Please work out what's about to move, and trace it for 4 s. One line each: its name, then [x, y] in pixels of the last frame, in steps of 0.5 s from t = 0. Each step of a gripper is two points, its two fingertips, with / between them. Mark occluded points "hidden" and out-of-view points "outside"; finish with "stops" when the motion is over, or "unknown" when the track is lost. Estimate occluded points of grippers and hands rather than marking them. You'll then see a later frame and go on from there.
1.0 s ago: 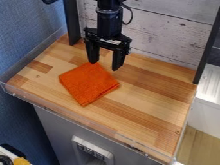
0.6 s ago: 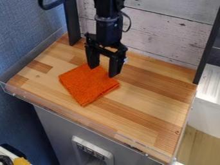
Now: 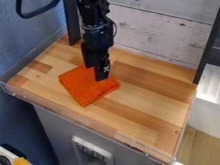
orange folded cloth: [89, 83] [89, 83] [89, 83] [95, 84] [101, 85] [108, 88] [113, 92] [113, 100] [112, 106]
black robot gripper: [89, 68]/[99, 81] [89, 64]/[93, 77] [92, 68]/[93, 79] [98, 74]/[100, 81] [105, 81]/[107, 84] [111, 86]/[114, 87] [114, 90]/[118, 91] [114, 98]/[118, 100] [111, 102]/[121, 104]

